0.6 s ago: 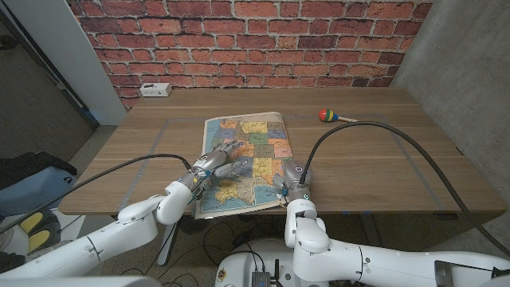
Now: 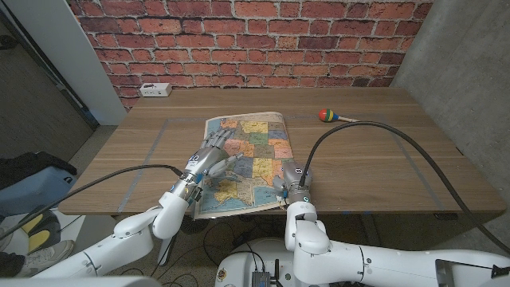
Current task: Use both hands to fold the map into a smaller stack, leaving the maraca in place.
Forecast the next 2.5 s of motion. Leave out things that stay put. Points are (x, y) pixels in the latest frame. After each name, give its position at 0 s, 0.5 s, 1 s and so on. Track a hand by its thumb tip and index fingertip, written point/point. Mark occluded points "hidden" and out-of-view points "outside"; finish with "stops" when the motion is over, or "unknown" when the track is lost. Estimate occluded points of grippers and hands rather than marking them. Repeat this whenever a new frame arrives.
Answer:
left robot hand: (242, 155)/(233, 131) (242, 156)/(232, 130) (241, 155)/(229, 128) (237, 148)/(224, 126) (233, 142)/(218, 124) (230, 139)/(215, 123)
right robot hand: (277, 176)/(284, 163) (272, 160)/(281, 150) (272, 146)/(281, 138) (277, 135)/(285, 128) (283, 124)/(289, 119) (286, 117)/(292, 113)

